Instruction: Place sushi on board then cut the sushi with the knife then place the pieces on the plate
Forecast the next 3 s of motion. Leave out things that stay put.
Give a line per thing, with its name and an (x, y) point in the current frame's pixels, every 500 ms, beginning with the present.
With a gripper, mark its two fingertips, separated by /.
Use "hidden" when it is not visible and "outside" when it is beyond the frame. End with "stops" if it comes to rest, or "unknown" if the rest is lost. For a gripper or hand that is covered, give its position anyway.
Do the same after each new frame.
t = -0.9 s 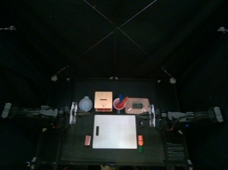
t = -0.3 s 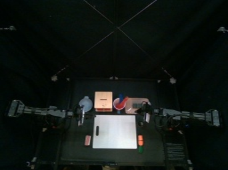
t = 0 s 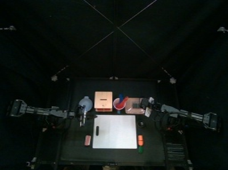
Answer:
dark green sushi roll: (138, 106) (138, 106) (138, 106) (138, 106) (137, 106) (135, 108) (132, 114)
robot's right gripper: (141, 107)/(141, 107) (140, 108)/(142, 101) (139, 108)/(140, 102) (139, 109)/(140, 102) (139, 109)/(141, 104) (138, 109)/(141, 104) (134, 117)/(138, 113)

